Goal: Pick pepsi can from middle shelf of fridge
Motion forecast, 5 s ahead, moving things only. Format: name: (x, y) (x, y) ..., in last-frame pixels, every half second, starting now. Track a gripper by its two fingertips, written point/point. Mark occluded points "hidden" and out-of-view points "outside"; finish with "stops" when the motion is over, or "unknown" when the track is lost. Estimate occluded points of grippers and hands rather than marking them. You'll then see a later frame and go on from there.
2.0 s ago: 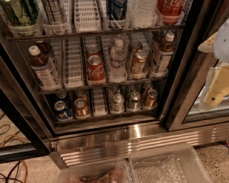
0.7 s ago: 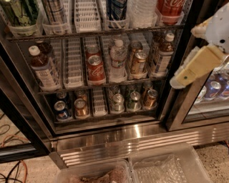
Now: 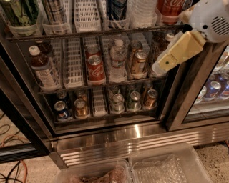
robot gripper: (155, 70)/(181, 16) (140, 63)/(175, 15) (121, 55)/(160, 16) (109, 47)/(150, 18) (103, 43)/(146, 18) (101, 42)/(144, 18) (96, 40)/(141, 19) (97, 39)/(149, 18) (106, 33)/(152, 17) (111, 28)/(152, 15) (102, 29)/(143, 16)

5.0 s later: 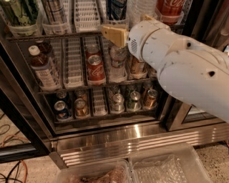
robot gripper: (102, 29)/(143, 16) (93, 28)/(136, 15) (88, 24)/(133, 11) (86, 21)/(133, 7) (87, 19)/(133, 6) (94, 13)/(135, 4) (94, 5)/(136, 0) (98, 4)/(133, 1) (103, 6)/(128, 3) stops

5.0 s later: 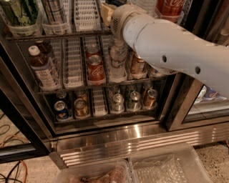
blue pepsi can: (116, 9) (115, 9) (115, 9) (115, 8) (115, 8) (114, 6) (114, 2) (115, 1) (116, 0) (119, 0) (121, 1)
robot gripper: (103, 6)/(127, 4) (103, 6)/(127, 4) (103, 6)/(127, 4) (103, 6)/(127, 4) (102, 6)/(127, 4) (102, 5)/(126, 3) (101, 1)/(126, 0) (103, 0)/(127, 0) (103, 0)/(128, 0) (106, 0)/(130, 0) (108, 1)/(132, 0)

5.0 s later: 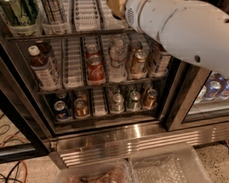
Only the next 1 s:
blue pepsi can: (121, 1) (118, 11) (113, 24)
robot gripper: (108, 1)/(132, 0) (103, 14)/(130, 7) (97, 30)/(126, 19)

